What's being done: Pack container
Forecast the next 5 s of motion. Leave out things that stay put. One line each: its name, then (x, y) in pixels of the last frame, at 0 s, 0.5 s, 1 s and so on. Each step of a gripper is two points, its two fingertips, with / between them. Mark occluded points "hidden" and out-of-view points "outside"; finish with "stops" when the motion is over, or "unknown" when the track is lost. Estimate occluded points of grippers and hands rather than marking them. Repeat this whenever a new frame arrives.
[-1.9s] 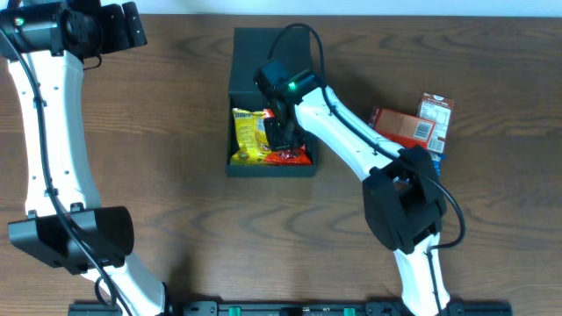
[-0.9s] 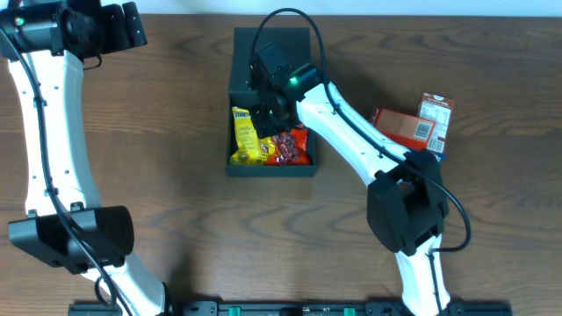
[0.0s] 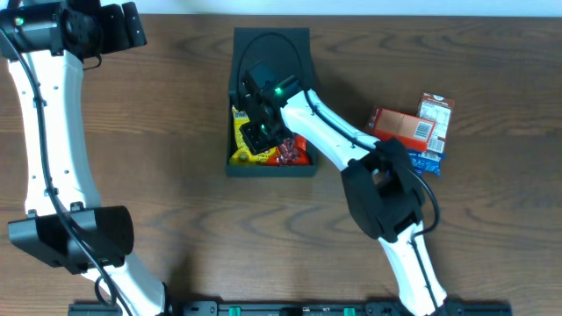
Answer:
red carton with barcode: (400, 128) (400, 128) (400, 128) (400, 128) (400, 128) (400, 128) (400, 128) (393, 126) (383, 123) (372, 120) (372, 120)
robot's right gripper: (253, 150)/(253, 150) (251, 150)/(251, 150) (291, 81)/(291, 81) (396, 77)/(432, 70) (433, 80)/(476, 82) (442, 107)/(442, 107) (447, 127)/(447, 127) (413, 128)/(413, 128) (412, 126)/(448, 133) (417, 115)/(456, 125) (415, 122)/(449, 131)

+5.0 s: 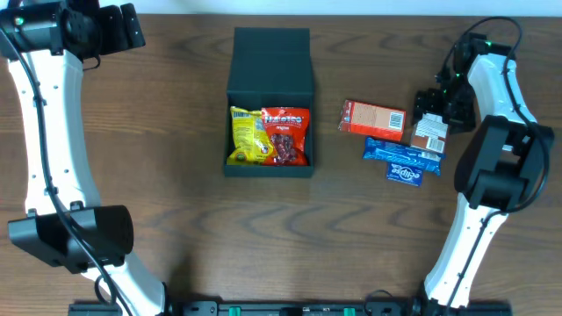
brown carton with white label: (432, 124) (432, 124) (434, 125) (450, 79) (356, 88) (290, 114) (291, 131) (297, 134) stops
robot's right gripper: (415, 122)/(449, 131) (414, 126)/(447, 135) (420, 127)/(443, 133) (437, 79)/(459, 85) (334, 74)/(355, 73) (279, 126)/(299, 124) (282, 139)/(305, 139) (279, 125)/(312, 126) (292, 120)/(292, 120) (291, 139)/(291, 139) (299, 100)/(309, 98)

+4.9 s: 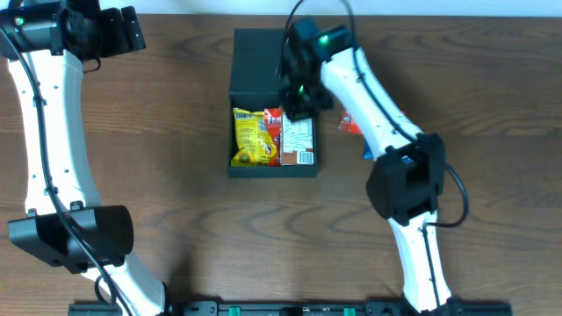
red carton with barcode: (372, 120) (372, 120) (372, 120) (372, 122) (372, 119) (368, 109) (338, 99) (293, 92) (256, 91) (250, 111) (246, 126)
robot's right gripper: (293, 118)/(293, 118) (356, 102)/(395, 85) (362, 118)/(386, 89) (358, 136)/(375, 108) (355, 130)/(370, 104) (353, 112)/(365, 96) (330, 82)/(346, 68) (289, 53)/(309, 47) (232, 88)/(253, 84) (226, 104)/(249, 102) (233, 113)/(255, 113)

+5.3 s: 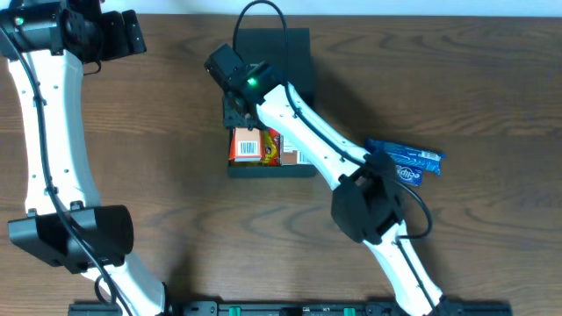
red carton with barcode: (246, 130) (248, 133) (256, 133) (257, 133) (257, 133) (256, 133) (255, 133) (255, 133) (254, 133) (249, 132) (248, 132)
robot's right gripper: (235, 118)/(256, 119) (227, 119)/(267, 118) (254, 100)/(254, 100) (262, 114)/(262, 114) (252, 132)/(252, 132) (250, 136)/(250, 136) (249, 134)/(249, 134) (284, 117)/(284, 117) (280, 134)/(280, 134) (267, 145)/(267, 145) (266, 135)/(266, 135)

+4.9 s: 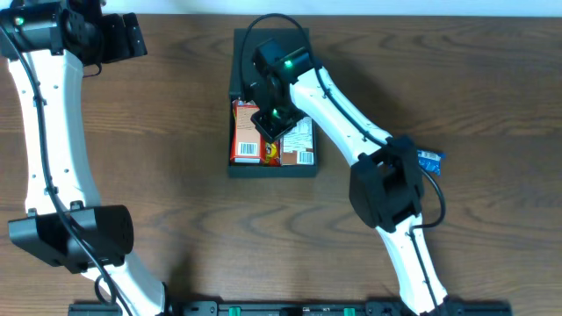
robot's left gripper: (94, 50)/(141, 40) (94, 51)/(141, 41) (95, 52)/(141, 42) (97, 54)/(143, 44) (97, 51)/(143, 42) (98, 51)/(144, 43) (95, 40)/(141, 33) (93, 34)/(140, 27) stops
robot's right gripper: (266, 138)/(266, 138) (268, 128)/(268, 128) (291, 88)/(291, 88) (400, 92)/(400, 92) (393, 137)/(394, 137) (389, 143)/(389, 143) (398, 142)/(399, 115) (402, 165)/(396, 141) (385, 170)/(380, 146) (381, 163)/(380, 138) (386, 162)/(388, 138)

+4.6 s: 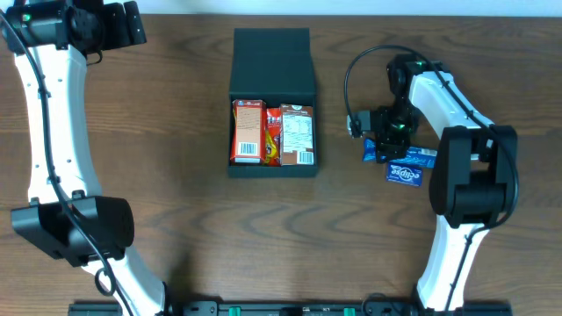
long blue snack bar: (403, 154) (404, 152) (405, 150) (401, 144) (382, 128) (362, 96) (322, 74) (275, 100) (272, 128) stops
robot's left gripper: (93, 32)/(140, 25) (94, 32)/(141, 24) (95, 32)/(141, 24) (96, 33)/(142, 25) (97, 36)/(142, 28) (99, 47)/(145, 42) (101, 59)/(147, 54) stops
robot's right gripper: (381, 162)/(380, 137) (387, 162)/(389, 138) (390, 155)/(391, 142) (389, 146)/(391, 133) (366, 123)/(372, 111) (345, 85)/(355, 75) (302, 48)/(317, 44) (252, 98)/(268, 97) (260, 109)/(276, 109) (264, 110)/(279, 109) (250, 108)/(290, 106)

